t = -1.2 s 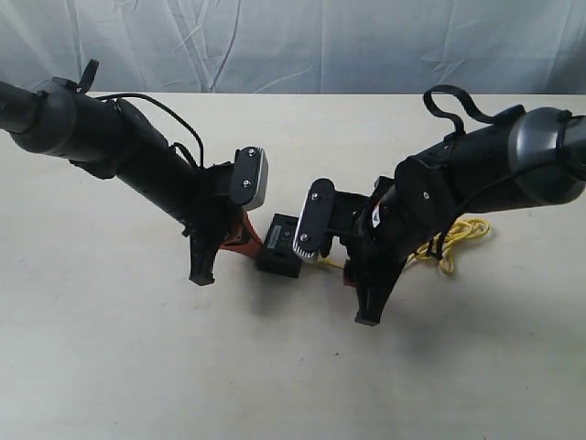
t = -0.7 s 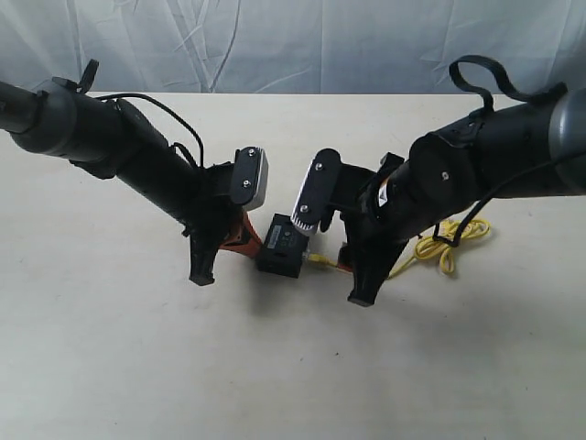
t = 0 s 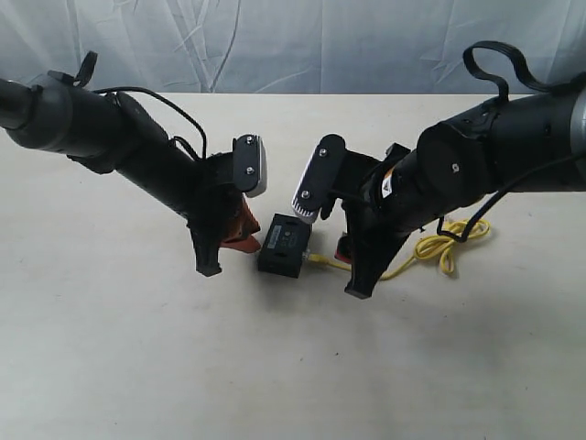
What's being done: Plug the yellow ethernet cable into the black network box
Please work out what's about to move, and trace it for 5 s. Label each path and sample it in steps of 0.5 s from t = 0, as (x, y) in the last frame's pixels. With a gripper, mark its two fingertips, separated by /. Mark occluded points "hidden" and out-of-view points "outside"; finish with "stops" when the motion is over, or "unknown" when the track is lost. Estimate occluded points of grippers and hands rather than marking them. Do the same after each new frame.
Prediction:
robot's left gripper: (263, 238)/(263, 256) (171, 202)/(172, 202) (86, 152)/(86, 152) outside outside stops
robot's right gripper: (339, 262)/(352, 222) (365, 252)/(365, 252) (389, 203)/(390, 203) (494, 173)/(494, 173) outside outside outside outside outside outside outside

